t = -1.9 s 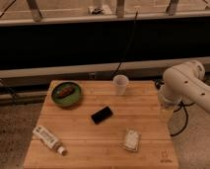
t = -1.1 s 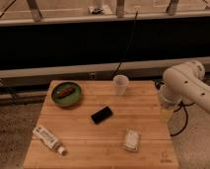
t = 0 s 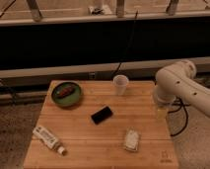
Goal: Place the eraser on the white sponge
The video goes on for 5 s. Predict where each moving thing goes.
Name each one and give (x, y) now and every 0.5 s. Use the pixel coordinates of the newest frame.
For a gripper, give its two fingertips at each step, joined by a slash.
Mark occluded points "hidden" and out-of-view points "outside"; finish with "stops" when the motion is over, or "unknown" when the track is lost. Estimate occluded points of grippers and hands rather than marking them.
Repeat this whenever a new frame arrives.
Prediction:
robot's right gripper: (158, 121)/(151, 98) (148, 120)/(140, 97) (141, 117)/(131, 96) (134, 116)/(122, 96) (129, 116)/(115, 97) (124, 115)/(109, 98) (122, 115)/(106, 99) (120, 115)/(103, 101) (118, 117)/(100, 104) (117, 117)/(99, 106) (116, 118)/(98, 107)

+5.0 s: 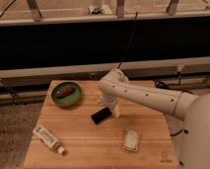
black rectangular eraser: (102, 115) (102, 115) (102, 115) (102, 115) (102, 115) (102, 115) (103, 116) (103, 116) (106, 115) (109, 115) (113, 117)
robot's right gripper: (116, 118)/(98, 107) (114, 119)/(96, 110) (113, 120)/(95, 112) (112, 120)/(94, 112) (112, 120)/(94, 113) (111, 120)/(95, 114) (109, 120)/(96, 115) (103, 118)/(101, 117) (105, 115)/(104, 115) (109, 116)/(108, 115) (113, 118)/(111, 117)

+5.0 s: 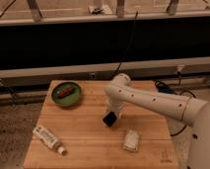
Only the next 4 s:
black rectangular eraser: (113, 117) (119, 120) (124, 123) (129, 126) (132, 129) (135, 130) (136, 131) (137, 132) (138, 132)
robot's right gripper: (113, 118)/(111, 117) (119, 120)/(118, 120) (123, 123)/(122, 123) (128, 127)/(127, 126) (133, 129)/(132, 128) (134, 131)/(133, 130) (135, 131)/(134, 131) (138, 133)/(133, 130) (145, 136)/(129, 127)

